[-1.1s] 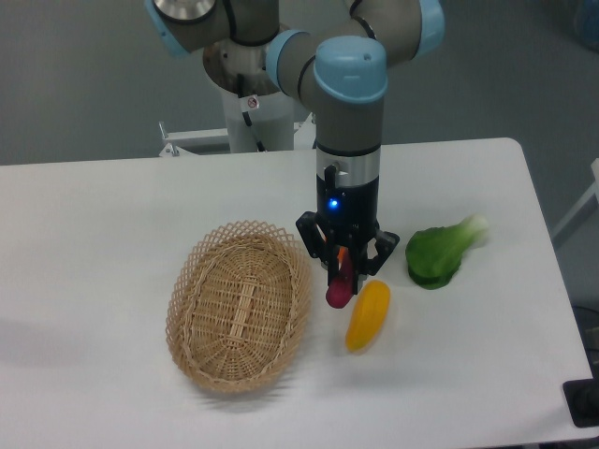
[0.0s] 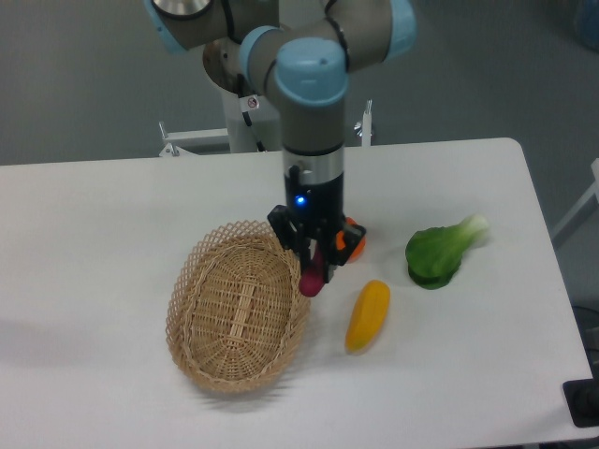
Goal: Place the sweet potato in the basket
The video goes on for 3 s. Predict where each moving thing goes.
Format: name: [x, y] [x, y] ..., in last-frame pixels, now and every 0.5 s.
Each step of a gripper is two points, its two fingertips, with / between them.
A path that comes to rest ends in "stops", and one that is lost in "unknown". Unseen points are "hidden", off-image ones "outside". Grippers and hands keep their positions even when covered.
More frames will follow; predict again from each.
purple sweet potato: [314, 271] [274, 274] [243, 276] [239, 277] [236, 282] stops
black robot gripper: [304, 270]/[327, 277] [264, 275]/[284, 283] [232, 278]/[250, 288] [229, 277]/[246, 289] [224, 281]/[246, 296] [213, 284]/[254, 303] [244, 269]/[298, 288]

